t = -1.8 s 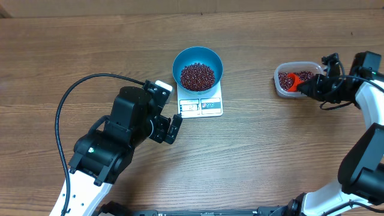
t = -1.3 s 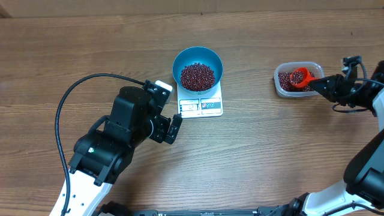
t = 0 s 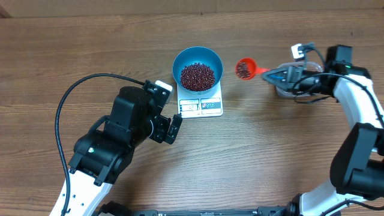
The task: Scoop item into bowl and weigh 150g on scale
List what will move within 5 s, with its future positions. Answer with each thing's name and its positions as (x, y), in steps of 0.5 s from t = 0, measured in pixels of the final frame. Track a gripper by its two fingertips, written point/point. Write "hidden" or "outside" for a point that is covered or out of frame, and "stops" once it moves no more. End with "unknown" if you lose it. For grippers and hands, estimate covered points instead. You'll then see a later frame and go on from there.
orange measuring scoop: (250, 70) (222, 70) (216, 67) (210, 63) (208, 61) (209, 63) stops
robot's right gripper: (263, 76)/(263, 76) (236, 76)/(236, 76) (222, 74)/(222, 74) (219, 69)/(219, 69) stops

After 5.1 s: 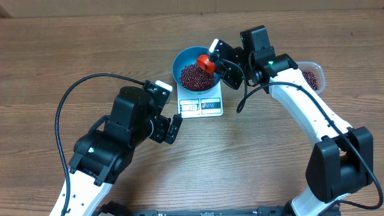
orange measuring scoop: (208, 65) (208, 66) (208, 66) (208, 64) (207, 61) hidden hidden hidden (298, 70) (293, 76) (290, 78)
robot's right gripper: (217, 70)/(217, 70) (218, 71)/(218, 71) (218, 71)/(218, 71) (220, 70)/(220, 70) (221, 67)/(221, 67) (244, 48)/(244, 48) (300, 57)/(300, 57) (306, 73)/(306, 73) (298, 83)/(298, 83) (294, 87)/(294, 87) (290, 88)/(290, 88)

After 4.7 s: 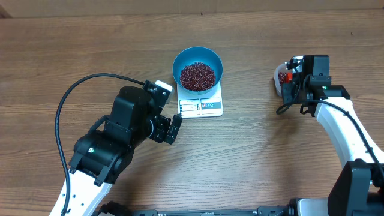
orange measuring scoop: (291, 78) (289, 77) (287, 77) (289, 77) (298, 78) (296, 76) (293, 68) (274, 64) (245, 65) (221, 65) (216, 64)
robot's right gripper: (291, 90)/(291, 90) (289, 90)/(289, 90) (287, 90)/(287, 90) (288, 86)/(288, 86) (302, 86)/(302, 86) (301, 84)/(301, 84) (305, 76)/(305, 76) (270, 72)/(270, 72) (242, 73)/(242, 73) (228, 74)/(228, 74) (219, 75)/(219, 75)

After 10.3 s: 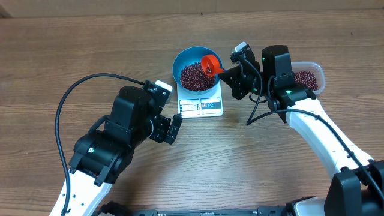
orange measuring scoop: (212, 66) (212, 66) (212, 61) (215, 59) stops

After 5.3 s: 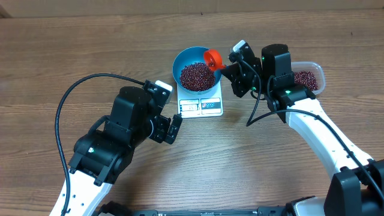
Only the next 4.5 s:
orange measuring scoop: (215, 61) (229, 53) (274, 50) (290, 56) (298, 65) (307, 74) (284, 73) (251, 65) (222, 54) (214, 65)
robot's right gripper: (224, 70)/(224, 70) (235, 62)/(235, 62) (283, 61)/(283, 61) (299, 67)/(299, 67) (310, 75)/(310, 75) (308, 84)/(308, 84) (303, 86)/(303, 86) (249, 68)/(249, 68) (227, 65)/(227, 65) (220, 72)/(220, 72)

